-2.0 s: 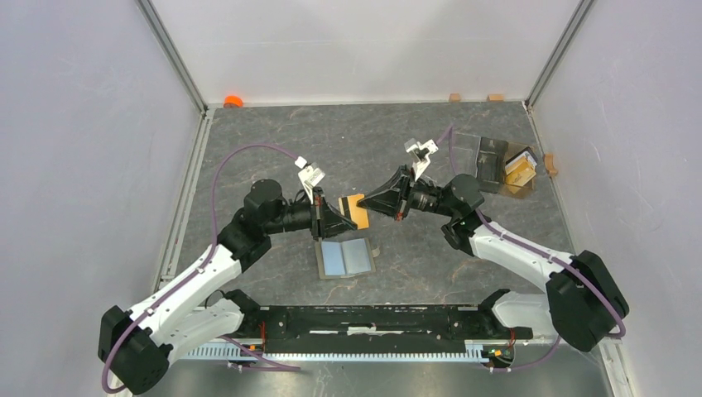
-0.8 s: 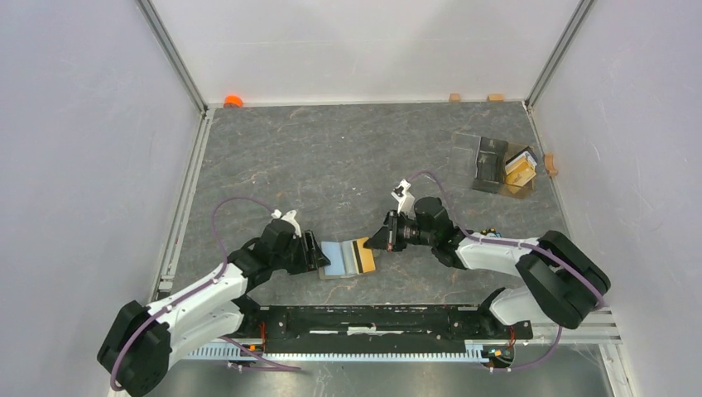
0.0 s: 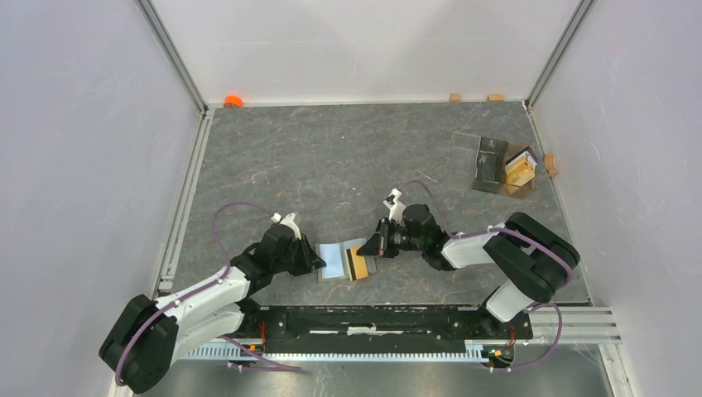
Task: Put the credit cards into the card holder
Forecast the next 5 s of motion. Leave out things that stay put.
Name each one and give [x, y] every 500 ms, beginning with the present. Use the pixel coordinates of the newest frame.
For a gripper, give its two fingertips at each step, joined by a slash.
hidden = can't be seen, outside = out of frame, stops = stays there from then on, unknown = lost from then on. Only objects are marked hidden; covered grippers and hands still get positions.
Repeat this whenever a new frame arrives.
orange card with black stripe: [356, 263] [352, 261] [349, 259] [347, 255] [346, 256] [345, 258] [343, 259] [339, 260] [355, 255] stops
grey card holder with blue sleeves: [346, 259] [346, 259] [346, 259] [345, 259] [345, 259] [345, 259] [344, 259] [343, 260] [359, 255] stops
robot's left gripper: [323, 263]/[324, 263] [323, 263]/[323, 263] [323, 263]/[323, 263] [322, 262]/[322, 262] [322, 263]/[322, 263] [322, 262]/[322, 262] [322, 263]/[323, 262] [322, 263]/[326, 261] [308, 260]/[328, 254] [311, 261]/[325, 257] [324, 257]/[330, 256]
robot's right gripper: [358, 252]/[358, 252] [353, 251]/[353, 251] [351, 247]/[351, 247] [349, 245]/[349, 245] [348, 248]/[348, 248] [351, 250]/[351, 250] [345, 251]/[345, 251] [340, 251]/[341, 251] [347, 247]/[360, 243] [354, 250]/[366, 245] [352, 254]/[363, 249]

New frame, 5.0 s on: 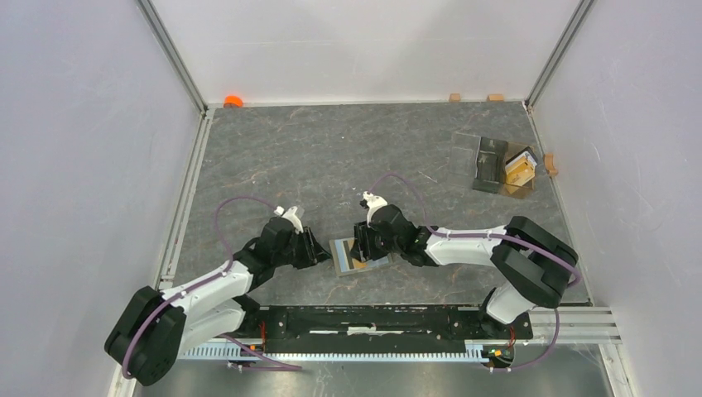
robot's left gripper: [326, 257]/[330, 255] [329, 256]/[332, 255] [322, 256]/[336, 252] [291, 203]/[317, 199] [266, 197]/[294, 194] [267, 201]/[294, 198] stops
robot's right gripper: [351, 254]/[362, 250] [347, 257]/[357, 253] [345, 254]/[357, 247] [388, 190]/[410, 182] [470, 154]/[497, 156] [502, 150]/[531, 154] [518, 166]/[546, 172] [520, 171]/[540, 178] [521, 173]/[536, 179] [527, 169]/[538, 174] [535, 167]/[540, 170]

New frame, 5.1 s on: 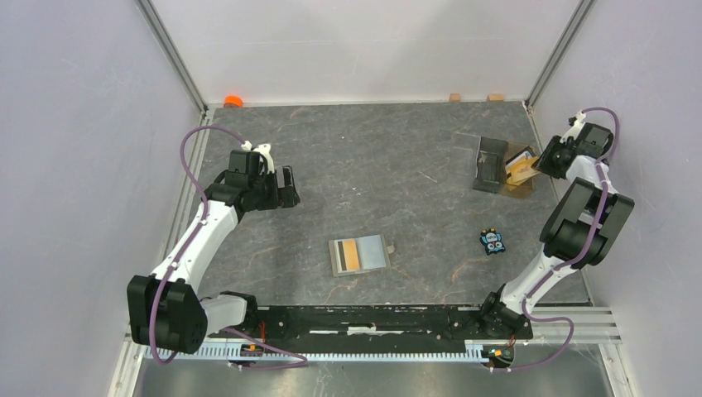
orange credit card: [524, 171] [530, 166] [505, 151] [404, 172] [353, 206] [349, 217] [346, 228] [346, 240] [350, 246] [350, 250] [352, 252]
robot's left gripper: [270, 203]/[297, 199] [270, 203]/[298, 199] [283, 203]/[307, 202] [325, 209]/[342, 218] [335, 215]/[346, 223] [339, 219]/[343, 223] [343, 226]/[343, 226] [346, 243]/[346, 243] [347, 248]/[347, 248] [347, 252]/[347, 252] [350, 253]/[350, 253]
robot's right gripper: [536, 166]/[541, 169] [547, 161]/[547, 161] [530, 132]/[530, 132] [399, 146]/[399, 146] [345, 203]/[345, 203] [344, 207]/[344, 207] [347, 213]/[354, 200] [378, 232]/[391, 224] [383, 237]/[392, 232] [389, 241]/[395, 238] [396, 242]/[396, 242]

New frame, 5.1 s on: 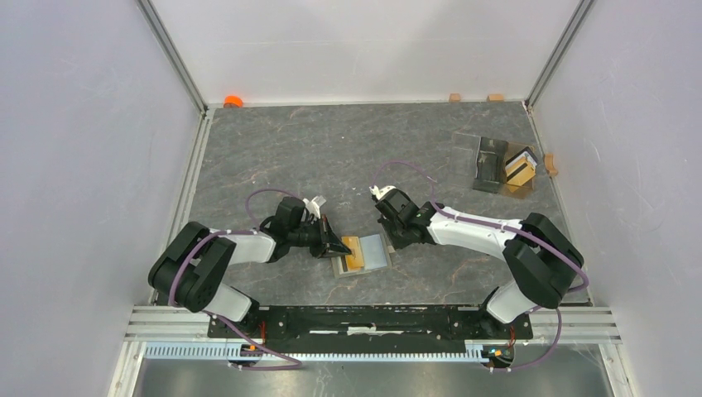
orange credit card: [352, 252] [352, 255] [353, 256] [355, 256] [357, 257] [358, 256] [359, 255] [362, 254] [365, 252] stops
robot's left gripper: [351, 252]/[351, 252] [351, 254]/[351, 254] [351, 256]/[351, 256] [352, 257]/[352, 257] [354, 257]/[354, 257] [356, 256]/[356, 256] [357, 254]/[357, 254] [358, 255]/[358, 255] [366, 253]/[366, 253] [353, 246]/[360, 244] [354, 251]/[361, 248]

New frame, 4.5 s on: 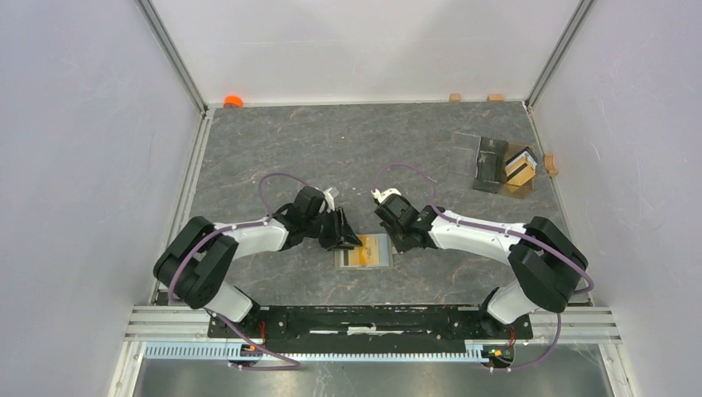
orange card with black stripe: [353, 251] [355, 252] [356, 251] [364, 253] [366, 252] [367, 252] [370, 253] [367, 255] [369, 254] [376, 249] hidden
orange credit card: [367, 251] [370, 251] [374, 250] [383, 250] [385, 249] [386, 247] [386, 245] [382, 245] [382, 245] [387, 243] hidden
grey card holder with blue sleeves: [364, 251] [366, 251] [367, 251] [374, 252] [376, 251] [378, 250] [379, 249] [375, 250] [376, 250] stops
robot's left gripper: [354, 246]/[361, 244] [353, 250]/[360, 248] [365, 255]/[373, 252] [376, 256]/[383, 254] [374, 252]/[386, 249] [353, 242]/[370, 239] [355, 253]/[359, 252] [356, 251]/[362, 250] [338, 245]/[350, 242] stops
robot's right gripper: [402, 243]/[402, 243] [402, 242]/[402, 242] [402, 242]/[402, 242] [403, 243]/[403, 243] [404, 241]/[404, 241] [410, 230]/[410, 230] [386, 233]/[386, 233] [373, 239]/[373, 239] [402, 220]/[402, 220] [379, 241]/[379, 241] [363, 257]/[364, 256]

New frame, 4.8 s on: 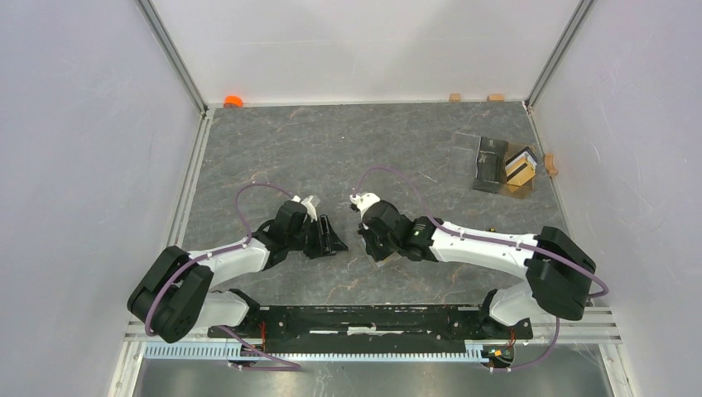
grey card holder with blue sleeves: [382, 249] [380, 249] [379, 249] [378, 249] [378, 249] [379, 250] [380, 250] [379, 251] [378, 250] [386, 218] [389, 193]
robot's left gripper: [336, 251]/[347, 248] [341, 241]/[353, 237] [337, 237]/[351, 233] [346, 223]/[362, 219] [355, 229]/[372, 226] [358, 242]/[374, 240] [353, 254]/[365, 253] [357, 253]/[365, 252] [362, 255]/[364, 255] [351, 234]/[370, 234] [294, 187]/[321, 185]
robot's right gripper: [368, 250]/[368, 250] [348, 261]/[361, 247] [382, 211]/[403, 198] [394, 233]/[408, 226] [388, 244]/[401, 237] [385, 251]/[399, 243] [386, 249]/[400, 241] [379, 249]/[388, 245] [376, 250]/[381, 249] [381, 223]/[381, 223] [400, 187]/[401, 186]

